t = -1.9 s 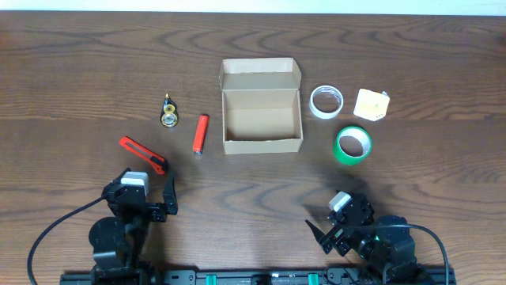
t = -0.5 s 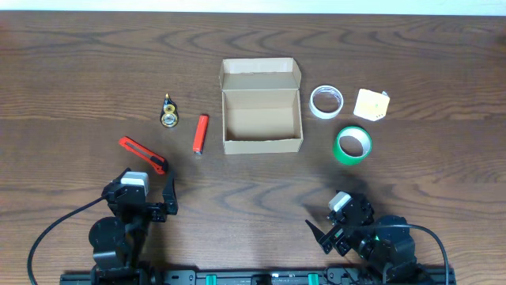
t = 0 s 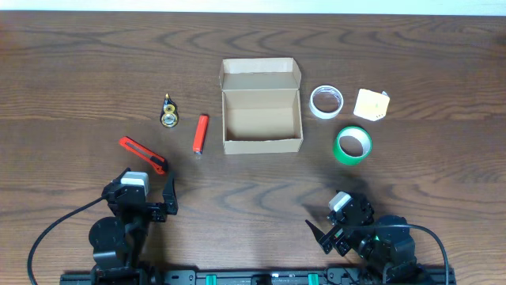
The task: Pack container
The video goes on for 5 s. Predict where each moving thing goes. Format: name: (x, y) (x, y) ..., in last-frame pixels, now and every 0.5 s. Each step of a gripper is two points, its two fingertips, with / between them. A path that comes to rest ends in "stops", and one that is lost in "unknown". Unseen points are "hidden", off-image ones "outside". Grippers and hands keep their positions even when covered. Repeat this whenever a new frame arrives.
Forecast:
green tape roll: (353, 146) (353, 146) (353, 146) (353, 146) (353, 146) (353, 146) hidden hidden (248, 115) (244, 116) (239, 120)
robot's right gripper: (308, 222)/(336, 193) (306, 215)/(336, 189) (313, 190)/(339, 187) (330, 159)/(366, 160) (335, 132)/(371, 132) (337, 139)/(349, 139) (347, 124)/(347, 124) (274, 64)/(274, 64) (234, 108)/(234, 108) (232, 110)/(232, 110) (225, 113)/(236, 113)

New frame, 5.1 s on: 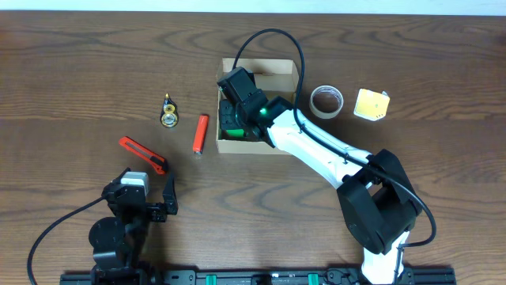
robot's right gripper: (222, 112)/(237, 112) (226, 116)/(244, 114) (278, 128)/(305, 125) (277, 142)/(307, 137) (294, 122)/(331, 120) (335, 98)/(373, 102) (320, 88)/(352, 84) (321, 93)/(343, 86) (309, 105)/(327, 96) (309, 110)/(320, 105) (315, 107)/(315, 107)

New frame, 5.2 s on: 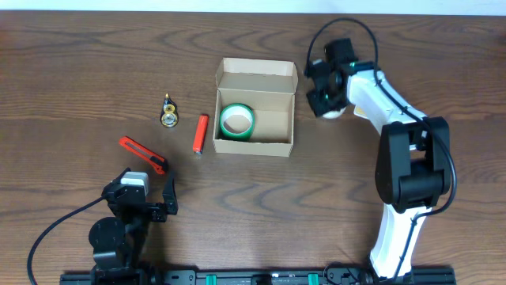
white tape roll: (330, 101) hidden hidden hidden (239, 116) stops
robot's right gripper: (317, 101)/(317, 101) (265, 60)/(265, 60) (233, 110)/(233, 110) (229, 117)/(229, 117) (219, 123)/(228, 118) (221, 122)/(232, 116) (327, 76)/(348, 75) (355, 90)/(391, 102) (358, 96)/(391, 109) (360, 95)/(393, 108) (356, 97)/(389, 109)

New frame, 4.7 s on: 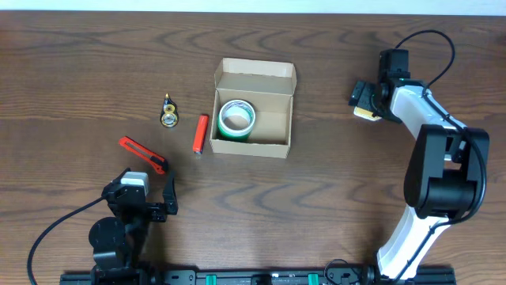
yellow sticky note pack: (372, 105) (370, 105) (369, 105) (367, 102) (317, 93) (255, 82) (229, 81) (213, 90) (221, 107) (229, 115) (238, 122)
robot's right gripper: (357, 99)/(389, 111) (354, 99)/(387, 110) (355, 100)/(384, 109) (356, 100)/(381, 108) (339, 45)/(366, 51) (241, 83)/(268, 76) (212, 82)/(239, 75) (201, 88)/(228, 81) (209, 108)/(236, 101) (215, 112)/(242, 105) (216, 116)/(251, 106)

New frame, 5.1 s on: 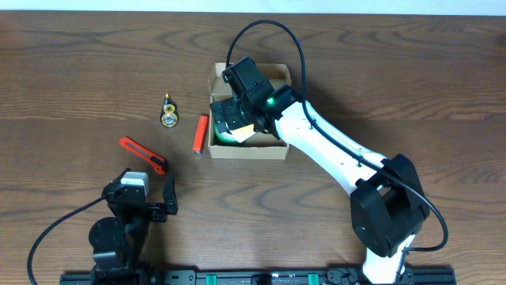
robot's right gripper: (216, 116)/(251, 106) (229, 117)/(257, 107) (257, 107)/(257, 107) (268, 112)/(268, 112) (261, 116)/(261, 116) (258, 119)/(258, 119) (254, 119)/(254, 119) (273, 105)/(273, 105) (344, 101)/(344, 101) (312, 131)/(348, 115) (312, 132)/(348, 115)

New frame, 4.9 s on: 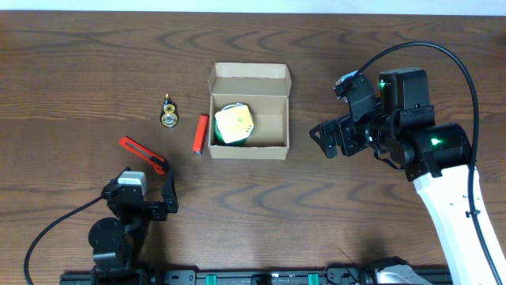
robot's left gripper: (131, 168)/(171, 171) (113, 145)/(157, 145) (135, 127)/(173, 128) (166, 132)/(202, 140) (169, 135)/(205, 143) (181, 135)/(207, 141) (186, 138)/(206, 143) (189, 139)/(204, 143) (194, 140)/(198, 141) (192, 133)/(197, 134) (185, 103)/(191, 104)

